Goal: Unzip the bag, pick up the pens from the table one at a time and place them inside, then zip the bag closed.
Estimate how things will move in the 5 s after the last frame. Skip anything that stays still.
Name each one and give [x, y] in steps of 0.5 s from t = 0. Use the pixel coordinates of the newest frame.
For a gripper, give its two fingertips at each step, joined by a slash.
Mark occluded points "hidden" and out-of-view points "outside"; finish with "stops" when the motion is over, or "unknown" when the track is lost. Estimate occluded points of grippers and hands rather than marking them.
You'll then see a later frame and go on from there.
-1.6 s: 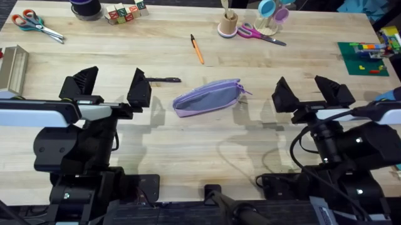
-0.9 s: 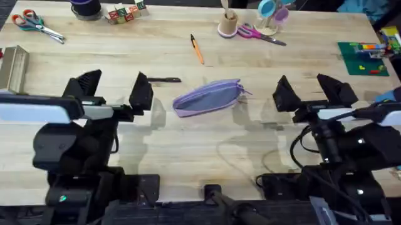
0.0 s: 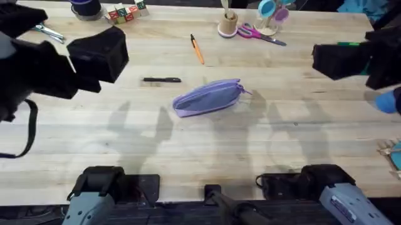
robot's left gripper: [47, 12]/[112, 26] [67, 31]/[124, 44] [127, 59]/[157, 100] [133, 56]/[157, 102] [145, 62]/[164, 104] [158, 74]/[168, 108] [171, 81]/[175, 107] [185, 88]/[188, 112] [188, 98]/[188, 101] stops
robot's right gripper: [319, 46]/[367, 34] [316, 46]/[362, 34] [316, 45]/[363, 33] [315, 46]/[362, 35] [315, 46]/[362, 35] [315, 46]/[362, 35] [315, 46]/[362, 35] [315, 46]/[362, 35] [315, 46]/[362, 35] [306, 59]/[347, 51] [283, 74]/[311, 67]

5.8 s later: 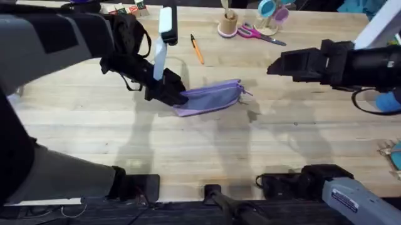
robot's right gripper: [271, 70]/[295, 77] [259, 85]/[284, 80] [242, 89]/[267, 80] [232, 94]/[255, 86] [235, 92]/[247, 87] [241, 89]/[241, 89] [242, 85]/[242, 85] [242, 81]/[242, 81] [228, 82]/[228, 81] [205, 88]/[205, 88] [183, 90]/[183, 90]

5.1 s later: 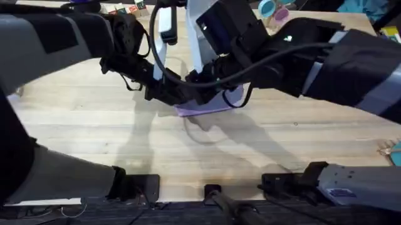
robot's left gripper: [189, 97]/[189, 97] [189, 97]/[189, 97] [189, 97]/[189, 97] [189, 85]/[191, 109] [183, 80]/[186, 103] [167, 61]/[172, 88] [156, 62]/[163, 101] [150, 65]/[158, 104] stops
robot's right gripper: [182, 91]/[182, 91] [176, 110]/[199, 90] [205, 100]/[232, 73] [215, 89]/[245, 62] [234, 82]/[264, 51] [222, 104]/[237, 69] [223, 94]/[231, 58] [225, 86]/[235, 49] [234, 80]/[234, 80] [223, 89]/[223, 89] [213, 97]/[213, 97]

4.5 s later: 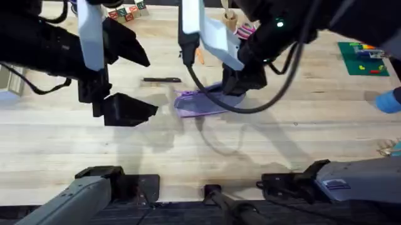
robot's left gripper: [150, 65]/[157, 104] [150, 65]/[157, 104] [150, 65]/[157, 104] [150, 65]/[157, 104] [150, 53]/[158, 94] [152, 43]/[160, 79] [147, 55]/[153, 83] [149, 53]/[155, 80] [151, 55]/[157, 80] [157, 63]/[159, 87] [155, 71]/[157, 94]
robot's right gripper: [223, 89]/[223, 89] [213, 97]/[213, 97] [214, 106]/[211, 89] [215, 111]/[210, 85] [215, 113]/[215, 87] [228, 111]/[230, 76] [230, 109]/[241, 76] [225, 101]/[244, 73] [231, 92]/[253, 60] [231, 91]/[253, 60] [231, 86]/[255, 54]

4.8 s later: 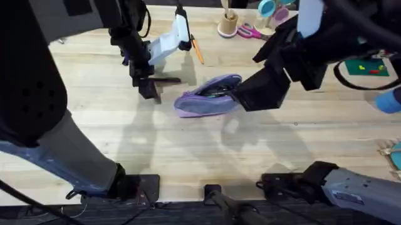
black pen: [162, 80] [162, 80] [162, 83] [163, 57] [195, 61] [237, 69] [257, 74] [234, 91] [221, 94] hidden hidden
robot's left gripper: [155, 71]/[157, 93] [156, 78]/[156, 87] [157, 82]/[157, 82] [157, 57]/[157, 57] [187, 62]/[187, 62] [227, 71]/[227, 71] [246, 76]/[246, 76] [228, 92]/[228, 92] [214, 99]/[217, 103] [208, 88]/[221, 109] [212, 79]/[225, 101]
robot's right gripper: [232, 90]/[254, 59] [231, 83]/[255, 51] [243, 71]/[272, 36] [283, 52]/[326, 9] [291, 71]/[332, 31] [293, 83]/[332, 43] [294, 83]/[333, 42] [294, 84]/[333, 41] [294, 81]/[333, 38] [293, 78]/[333, 35] [288, 78]/[327, 36]

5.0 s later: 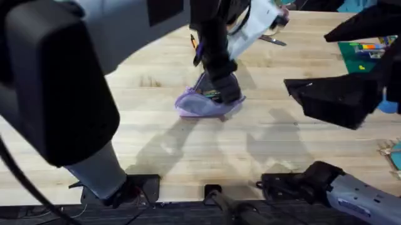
orange pen: [197, 49] [197, 49] [197, 49] [197, 49] [197, 49] [197, 49] [197, 49] [196, 49] [195, 50] [190, 38] [194, 19]
robot's left gripper: [213, 77]/[227, 99] [197, 28]/[219, 47] [175, 22]/[207, 21] [183, 16]/[215, 6] [187, 21]/[216, 11] [186, 47]/[211, 40] [187, 54]/[210, 49] [190, 53]/[202, 50] [196, 52]/[196, 52] [190, 44]/[190, 44] [195, 16]/[195, 16]
robot's right gripper: [288, 78]/[327, 36] [287, 70]/[327, 28] [273, 64]/[311, 25] [264, 61]/[301, 25] [264, 61]/[301, 25] [264, 61]/[301, 25] [264, 61]/[301, 25] [264, 61]/[301, 25] [264, 61]/[301, 25] [299, 54]/[347, 12] [312, 50]/[367, 7]

